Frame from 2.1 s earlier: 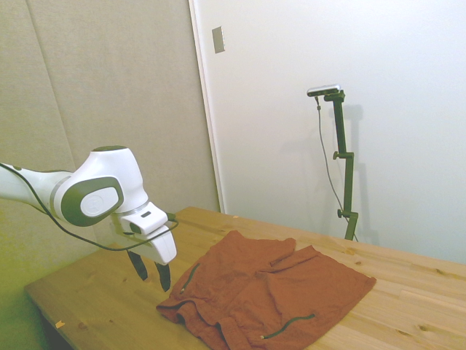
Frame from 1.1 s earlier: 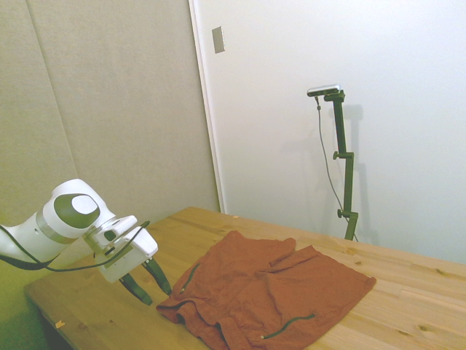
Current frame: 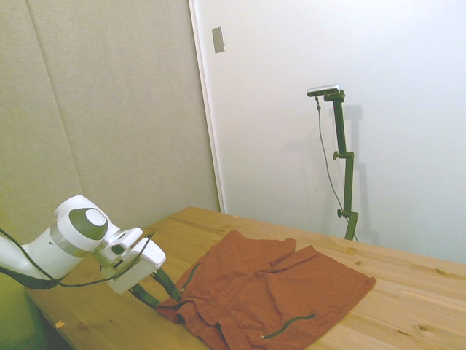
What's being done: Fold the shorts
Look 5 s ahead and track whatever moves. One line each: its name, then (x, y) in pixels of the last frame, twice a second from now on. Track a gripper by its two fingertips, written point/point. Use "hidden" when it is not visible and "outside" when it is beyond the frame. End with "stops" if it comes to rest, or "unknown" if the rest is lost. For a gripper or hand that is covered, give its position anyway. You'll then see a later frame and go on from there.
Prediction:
rust-orange shorts: (267, 292) (267, 292) (268, 292) (268, 291) (269, 292) (272, 294) (275, 297) stops
gripper: (178, 297)/(160, 307) (179, 302)/(168, 308) (175, 306)/(170, 308) (172, 301)/(172, 301) (167, 274)/(167, 274) (191, 276)/(191, 276) (220, 337)/(220, 337) (242, 349)/(238, 348) (232, 268)/(217, 272) (199, 241)/(182, 258) (192, 252)/(176, 269)

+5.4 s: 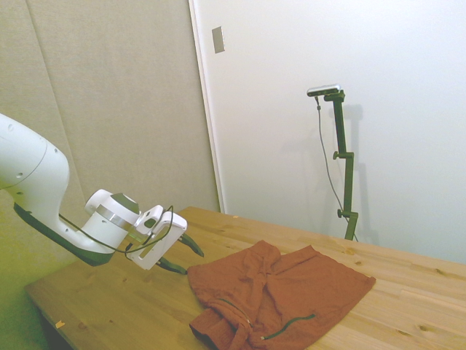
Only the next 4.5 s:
rust-orange shorts: (276, 297) (276, 297) (276, 297) (276, 297) (276, 297) (277, 295) (281, 291) (286, 289) (290, 291) (287, 299)
gripper: (202, 255)/(186, 271) (214, 254)/(198, 270) (216, 253)/(200, 267) (212, 258)/(202, 267) (209, 264)/(205, 267) (216, 248)/(216, 248) (255, 222)/(255, 222) (288, 209)/(288, 209) (328, 213)/(328, 213) (351, 212)/(348, 213)

